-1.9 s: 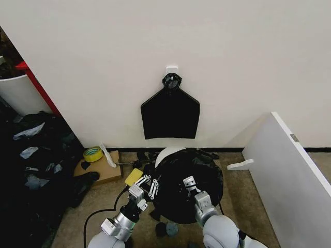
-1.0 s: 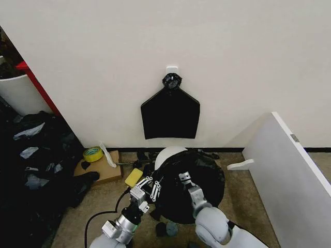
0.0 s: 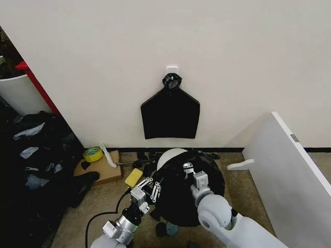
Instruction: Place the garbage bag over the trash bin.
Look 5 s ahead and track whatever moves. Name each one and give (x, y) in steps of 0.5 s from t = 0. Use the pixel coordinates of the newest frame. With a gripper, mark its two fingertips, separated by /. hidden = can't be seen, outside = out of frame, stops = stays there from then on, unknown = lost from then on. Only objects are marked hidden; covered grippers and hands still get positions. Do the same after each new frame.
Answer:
black garbage bag: (188, 188) (187, 185) (185, 183) (187, 184) (187, 184) (187, 183) (186, 182) (174, 167) (164, 155) (160, 151) (161, 151)
white round trash bin: (188, 185) (187, 183) (185, 182) (186, 182) (186, 182) (187, 182) (186, 181) (175, 168) (166, 157) (163, 155) (164, 154)
robot's left gripper: (164, 169)/(165, 170) (163, 168)/(165, 169) (160, 164)/(161, 165) (160, 165)/(161, 166) (161, 165)/(162, 166) (161, 164)/(163, 165) (161, 165)/(162, 166) (144, 149)/(145, 149) (136, 149)/(137, 149) stops
robot's right gripper: (176, 162)/(176, 162) (178, 160)/(178, 160) (170, 169)/(170, 169) (184, 171)/(184, 171) (175, 177)/(175, 177) (172, 174)/(172, 174) (180, 176)/(180, 176) (167, 167)/(161, 175) (188, 148)/(167, 165) (195, 164)/(175, 178) (191, 167)/(172, 180)

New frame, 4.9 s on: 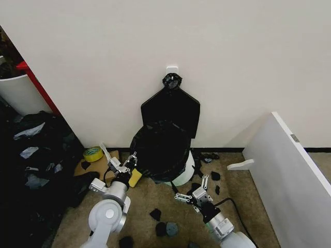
black garbage bag: (161, 151) (163, 150) (165, 151) (167, 154) (169, 158) (171, 162) (172, 180) (172, 193) (173, 193) (172, 191) (168, 187)
white round trash bin: (164, 154) (165, 152) (167, 153) (169, 156) (170, 159) (171, 163) (173, 179) (174, 190) (174, 191) (173, 190) (169, 188)
robot's left gripper: (136, 151)/(137, 150) (139, 150)/(139, 149) (139, 149)/(140, 148) (139, 149)/(140, 148) (140, 148)/(140, 147) (143, 150)/(144, 150) (153, 165)/(154, 166) (152, 167)/(152, 168) (152, 170)/(152, 171) (154, 162)/(155, 163) (145, 160)/(146, 160)
robot's right gripper: (190, 168)/(171, 181) (197, 166)/(178, 178) (195, 172)/(181, 189) (196, 168)/(184, 186) (207, 162)/(192, 175) (214, 163)/(206, 184) (232, 139)/(222, 154) (212, 151)/(199, 170) (216, 147)/(201, 163) (228, 136)/(216, 151) (231, 131)/(208, 140)

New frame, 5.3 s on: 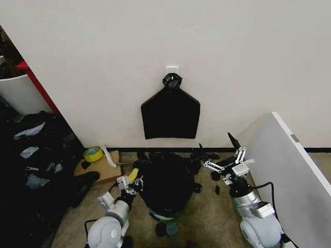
robot's left gripper: (143, 173)/(144, 173) (141, 179)/(146, 178) (132, 181)/(146, 178) (126, 177)/(141, 172) (130, 180)/(144, 173) (133, 180)/(146, 174) stops
robot's right gripper: (227, 135)/(203, 145) (227, 135)/(203, 146) (227, 136)/(202, 147) (227, 138)/(203, 150) (224, 142)/(200, 155) (193, 178)/(170, 185) (185, 185)/(165, 194) (188, 168)/(169, 181) (175, 154)/(159, 166) (169, 150)/(155, 162) (168, 153)/(154, 165)

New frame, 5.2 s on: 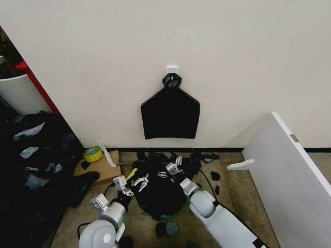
robot's left gripper: (135, 177)/(149, 171) (135, 172)/(149, 167) (124, 162)/(142, 162) (110, 164)/(123, 177) (127, 175)/(136, 192) (116, 174)/(123, 192) (122, 178)/(127, 194) (135, 191)/(140, 206) (143, 195)/(145, 202) (142, 194)/(142, 196) (140, 200)/(142, 210)
robot's right gripper: (169, 153)/(155, 165) (169, 153)/(156, 165) (178, 141)/(160, 151) (187, 147)/(166, 157) (189, 149)/(167, 159) (188, 149)/(166, 160) (191, 149)/(169, 159) stops

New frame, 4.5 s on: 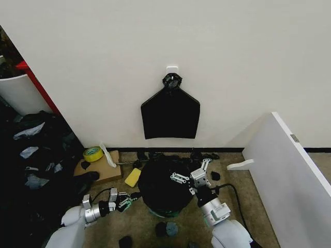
robot's left gripper: (142, 194)/(142, 196) (140, 200)/(142, 210) (143, 199)/(146, 213) (144, 205)/(145, 209) (139, 200)/(139, 200) (139, 190)/(141, 198) (139, 189)/(142, 198) (141, 193)/(141, 193) (141, 195)/(141, 195) (143, 198)/(143, 198) (139, 198)/(140, 200)

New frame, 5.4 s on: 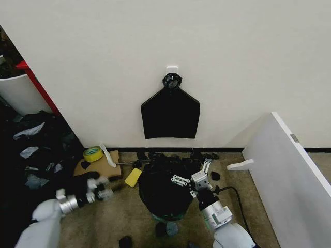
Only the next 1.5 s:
robot's left gripper: (118, 176)/(122, 185) (79, 148)/(102, 149) (82, 154)/(109, 153) (86, 154)/(111, 153)
robot's right gripper: (193, 151)/(170, 162) (218, 144)/(194, 149) (243, 139)/(217, 141) (239, 145)/(215, 147)

